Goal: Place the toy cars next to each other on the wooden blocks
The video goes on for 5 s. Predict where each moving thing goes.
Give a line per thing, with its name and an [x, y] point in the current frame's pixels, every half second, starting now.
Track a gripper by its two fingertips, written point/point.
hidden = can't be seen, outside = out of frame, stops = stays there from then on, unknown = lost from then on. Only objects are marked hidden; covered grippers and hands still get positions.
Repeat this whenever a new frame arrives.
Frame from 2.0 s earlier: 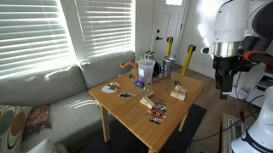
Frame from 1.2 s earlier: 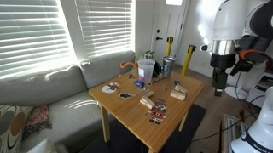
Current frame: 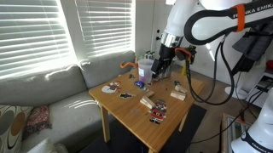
gripper: [163, 72]/[154, 77] [168, 77]/[159, 82] [182, 83]/[172, 87] [187, 84]/[177, 87] [184, 84]/[175, 86] [183, 87]/[174, 88] [180, 87]/[171, 88] [177, 89]/[169, 89] [175, 88]/[167, 89] [174, 87]/[167, 88] [181, 80]/[172, 78]

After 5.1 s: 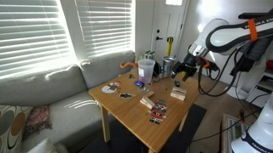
green toy car: [177, 83] [177, 83] [177, 83] [176, 83] [175, 83] [176, 81] [180, 83] [182, 88] [182, 90] [179, 92] [178, 92]
gripper: [183, 80]/[173, 78] [187, 82]/[175, 80] [187, 82]/[175, 80] [181, 82]/[169, 81] [178, 84]/[172, 84] [178, 82]/[174, 82] [183, 82]/[180, 83] [185, 88]/[183, 90] [185, 89]/[183, 92] [180, 90]/[179, 93] [179, 91]/[178, 94]

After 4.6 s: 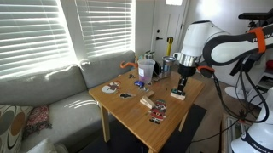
gripper: [180, 91]/[179, 94] [179, 91]/[178, 94] [180, 87]/[177, 95] [174, 79]/[168, 85] [166, 73]/[156, 76] [165, 76]/[156, 79] [158, 80]/[148, 82] [151, 81]/[141, 83] [147, 81]/[137, 84] [143, 81]/[134, 84] [139, 83]/[135, 85]

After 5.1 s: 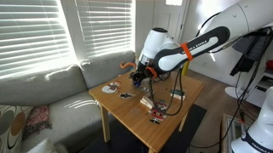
blue toy car: [136, 83] [143, 85] [152, 86] [159, 85] [164, 82] [172, 82] [177, 85] [180, 86] stops
gripper: [139, 83]/[135, 84] [144, 83]/[140, 84] [159, 85]/[156, 87] [159, 85]/[157, 87] [167, 82]/[165, 84] [174, 81]/[173, 83] [179, 83]/[177, 86] [182, 85]/[181, 87] stops

